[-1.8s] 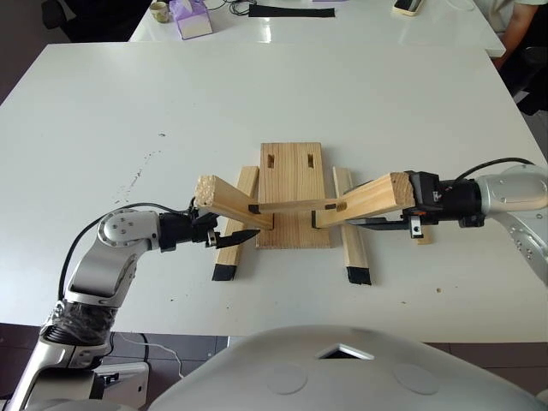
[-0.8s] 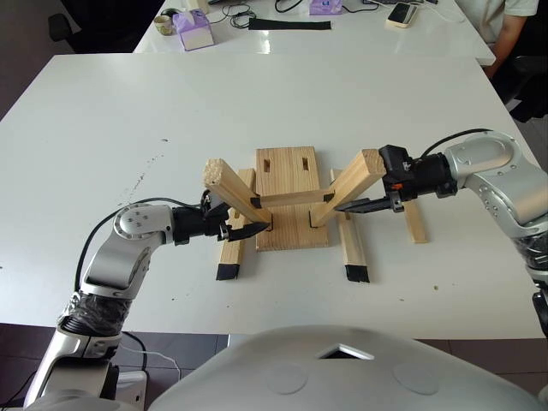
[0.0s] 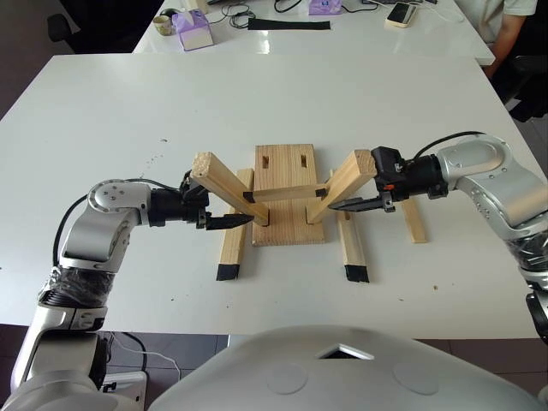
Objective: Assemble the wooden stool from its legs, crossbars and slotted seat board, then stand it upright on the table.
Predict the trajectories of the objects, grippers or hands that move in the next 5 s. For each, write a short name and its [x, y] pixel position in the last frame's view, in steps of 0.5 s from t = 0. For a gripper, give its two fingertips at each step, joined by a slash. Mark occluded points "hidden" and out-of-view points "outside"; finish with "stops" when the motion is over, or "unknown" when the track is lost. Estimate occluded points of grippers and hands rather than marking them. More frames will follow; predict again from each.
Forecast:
wooden stool leg: [227, 188] [227, 190] [223, 194] [216, 199] [216, 198] [218, 197] [222, 194] [226, 190] [227, 188] [235, 185] [244, 179]
wooden stool leg: [343, 185] [343, 185] [338, 184] [331, 184] [331, 184] [332, 184] [336, 185] [340, 186] [340, 186] [344, 182] [350, 175]
short wooden crossbar: [286, 193] [286, 194] [282, 196] [275, 199] [275, 199] [276, 199] [279, 198] [283, 197] [283, 196] [289, 193] [296, 187]
left gripper: [254, 218]/[236, 192] [214, 179]/[210, 154] [294, 139]/[294, 125] [314, 170]/[317, 164] [304, 196]/[307, 189] [292, 206]/[295, 197] [240, 221]/[242, 209] [188, 235]/[189, 220] [222, 227]/[218, 200] [241, 220]/[236, 187] [251, 215]/[245, 182]
right gripper: [328, 206]/[336, 182] [328, 206]/[336, 182] [324, 206]/[330, 181] [318, 206]/[324, 181] [318, 206]/[324, 181] [318, 207]/[324, 181] [321, 207]/[328, 182] [325, 208]/[332, 182] [325, 207]/[332, 182] [328, 204]/[336, 178] [334, 200]/[345, 171]

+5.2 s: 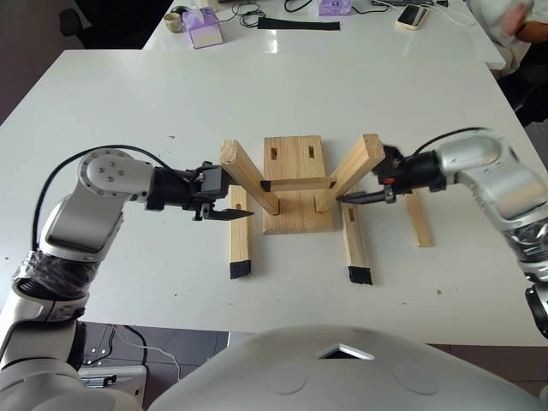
slotted wooden seat board: [295, 183] [305, 178] [306, 179] [306, 181] [308, 180] [311, 181] [315, 190] [316, 195] [313, 199] [311, 203] [299, 208]
wooden stool leg: [247, 176] [252, 163] [255, 161] [256, 161] [259, 162] [275, 168] [321, 187] [300, 204] [293, 212] [286, 219] [283, 230]
wooden stool leg: [352, 171] [359, 176] [358, 175] [356, 175] [361, 174] [376, 173] [410, 172] [400, 174] [398, 181] [396, 187] [382, 182]
short wooden crossbar: [298, 184] [304, 180] [304, 178] [304, 178] [307, 178] [321, 181] [357, 190] [347, 197] [342, 204] [337, 211] [330, 212]
wooden leg with black taped end: [240, 223] [237, 223] [227, 210] [216, 195] [213, 190] [211, 189] [206, 189] stops
wooden leg with black taped end: [353, 226] [357, 230] [379, 232] [399, 228] [406, 228] stops
left gripper: [254, 213]/[248, 180] [256, 242]/[255, 203] [238, 235]/[233, 197] [223, 220]/[214, 185] [250, 218]/[238, 182] [297, 225]/[287, 185] [334, 241]/[329, 199] [299, 229]/[297, 189] [298, 199]/[297, 159] [297, 168]/[297, 130] [281, 176]/[279, 139]
right gripper: [337, 199]/[349, 168] [343, 235]/[344, 207] [369, 245]/[372, 217] [389, 240]/[395, 212] [379, 245]/[385, 217] [362, 253]/[366, 225] [359, 243]/[365, 215] [358, 239]/[363, 212] [364, 255]/[365, 226] [369, 271]/[367, 240] [350, 276]/[349, 244]

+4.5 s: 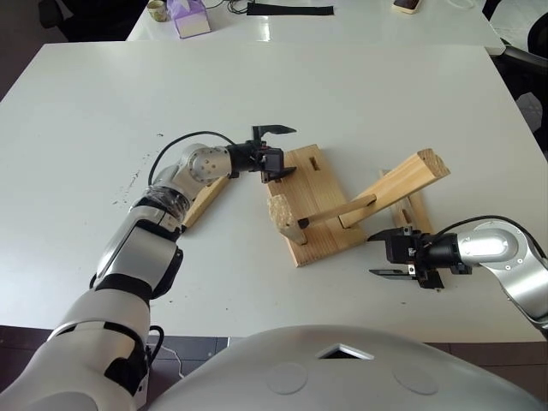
slotted wooden seat board: [311, 203] [299, 208] [287, 213] [287, 209] [288, 225] [287, 231] [289, 231] [297, 226] [302, 220] stops
wooden stool leg: [286, 219] [283, 230] [280, 240] [346, 212] [374, 191] [377, 193] [371, 177] [353, 139] [350, 129] stops
wooden stool leg: [396, 187] [382, 182] [368, 177] [350, 138] [316, 128] [312, 131] [296, 130] [261, 132] stops
short wooden crossbar: [337, 211] [330, 212] [322, 213] [338, 177] [335, 169] [334, 172] [326, 164] [305, 149] [303, 144] stops
left gripper: [297, 168]/[297, 130] [281, 176]/[279, 139] [264, 184]/[261, 147] [263, 203]/[260, 165] [273, 226]/[271, 185] [262, 183]/[252, 144] [256, 214]/[260, 178] [260, 226]/[263, 189] [260, 211]/[251, 172] [216, 195]/[191, 167] [207, 207]/[183, 191]
right gripper: [369, 271]/[367, 240] [350, 276]/[349, 244] [330, 281]/[331, 249] [343, 230]/[351, 202] [356, 205]/[361, 176] [364, 244]/[372, 214] [335, 248]/[342, 222] [336, 210]/[347, 186] [354, 201]/[367, 176] [395, 209]/[417, 185] [404, 218]/[429, 196]

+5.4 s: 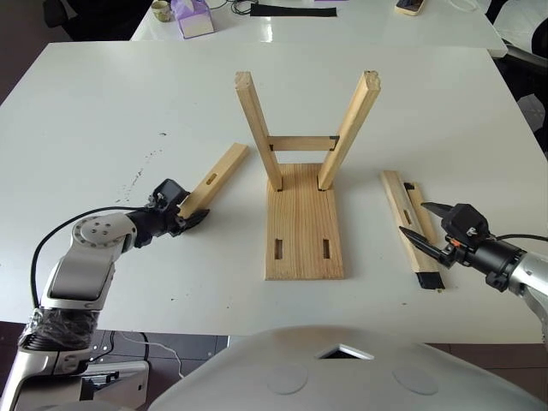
wooden leg with black taped end: [207, 188] [214, 188] [218, 201] stops
wooden leg with black taped end: [411, 229] [411, 229] [411, 229] [409, 229] [405, 229] [397, 227] [398, 227] [402, 227] stops
short wooden crossbar: [420, 213] [420, 213] [420, 213] [421, 212] [421, 211] [422, 211] [432, 211] [430, 210] [465, 116] [420, 59] [347, 68]
left gripper: [210, 210]/[191, 194] [211, 206]/[194, 194] [215, 212]/[197, 195] [216, 197]/[194, 177] [223, 187]/[200, 167] [227, 187]/[204, 166] [225, 187]/[201, 166] [197, 138]/[167, 120] [182, 51]/[143, 28] [255, 20]/[262, 3] [317, 58]/[366, 2]
right gripper: [399, 226]/[420, 204] [396, 227]/[416, 205] [420, 234]/[458, 209] [428, 242]/[471, 221] [418, 237]/[458, 218] [407, 235]/[443, 218] [437, 223]/[459, 217] [434, 230]/[450, 227] [458, 156]/[482, 159] [418, 112]/[443, 117] [372, 149]/[394, 144]

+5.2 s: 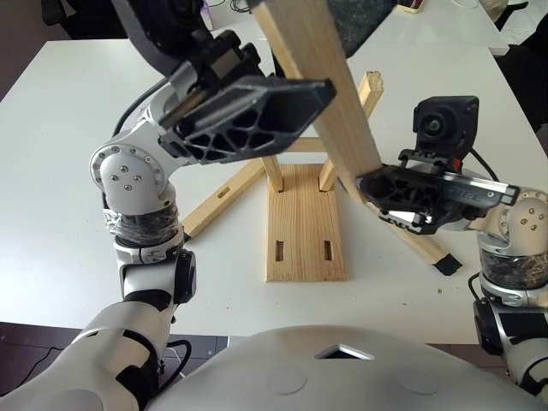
wooden leg with black taped end: [218, 201] [218, 201] [218, 201] [218, 201] [218, 201] [218, 201] [218, 201] [218, 201] [218, 201] [222, 205] [228, 208]
short wooden crossbar: [316, 86] [310, 103] [310, 113] [294, 66] [278, 19] [294, 25] [310, 32] hidden [134, 79] [172, 193] [182, 197]
left gripper: [333, 88]/[395, 3] [355, 95]/[405, 21] [378, 84]/[402, 41] outside outside outside [298, 0]/[278, 0] outside [159, 74]/[144, 56] [193, 190]/[187, 176] [203, 194]/[198, 179]
right gripper: [357, 182]/[377, 170] [355, 195]/[372, 177] [350, 201]/[364, 180] [326, 176]/[337, 156] [301, 151]/[311, 133] [318, 109]/[331, 92] [334, 67]/[351, 51] [335, 77]/[349, 59] [386, 101]/[403, 88] [385, 117]/[402, 104] [384, 127]/[401, 114]

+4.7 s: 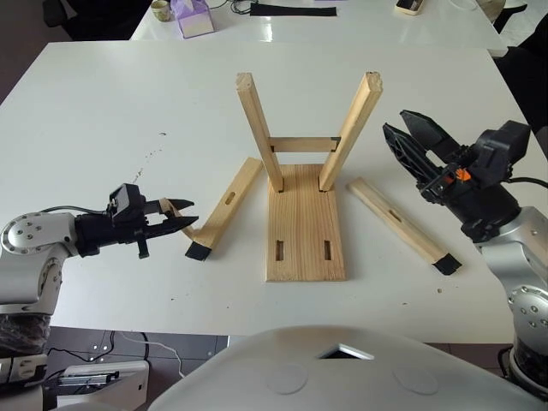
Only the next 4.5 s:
short wooden crossbar: [178, 220] [184, 182] [195, 183] [206, 184] [216, 189] [222, 186] [220, 182] stops
left gripper: [199, 218]/[194, 203] [206, 178]/[200, 163] [216, 180]/[210, 164] [226, 181]/[220, 166] [235, 188]/[230, 174] [242, 186]/[238, 172] [239, 193]/[229, 180] [237, 182]/[222, 169] [240, 152]/[224, 138] [243, 122]/[225, 107]
right gripper: [384, 124]/[401, 110] [384, 129]/[401, 116] [376, 136]/[393, 124] [369, 143]/[385, 131] [364, 149]/[379, 136] [359, 152]/[373, 139] [354, 152]/[368, 139] [353, 153]/[366, 140] [352, 156]/[366, 143] [352, 159]/[365, 145]

